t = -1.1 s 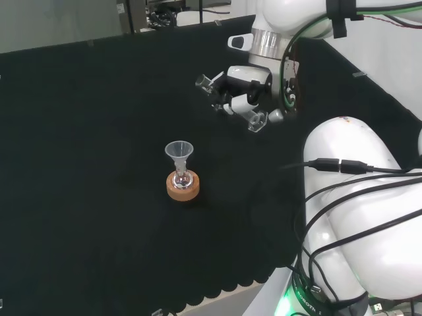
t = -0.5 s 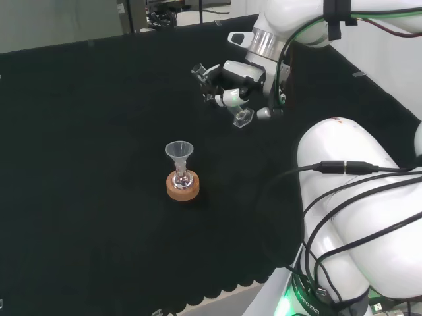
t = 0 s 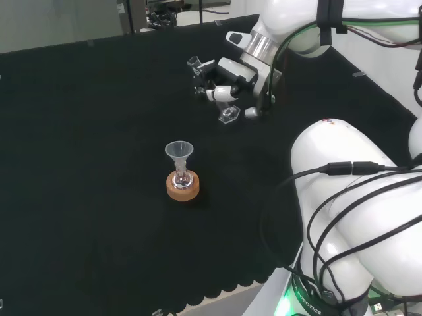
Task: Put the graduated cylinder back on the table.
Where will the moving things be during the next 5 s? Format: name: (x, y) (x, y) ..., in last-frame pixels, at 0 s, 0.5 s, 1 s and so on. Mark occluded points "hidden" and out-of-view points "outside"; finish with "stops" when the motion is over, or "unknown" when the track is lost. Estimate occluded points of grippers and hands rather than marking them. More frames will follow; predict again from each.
robot's hand: (198, 91) (193, 88) (195, 88) (196, 90) (197, 92) (198, 95) (202, 95) (200, 95) (202, 87) (205, 76) (212, 58)

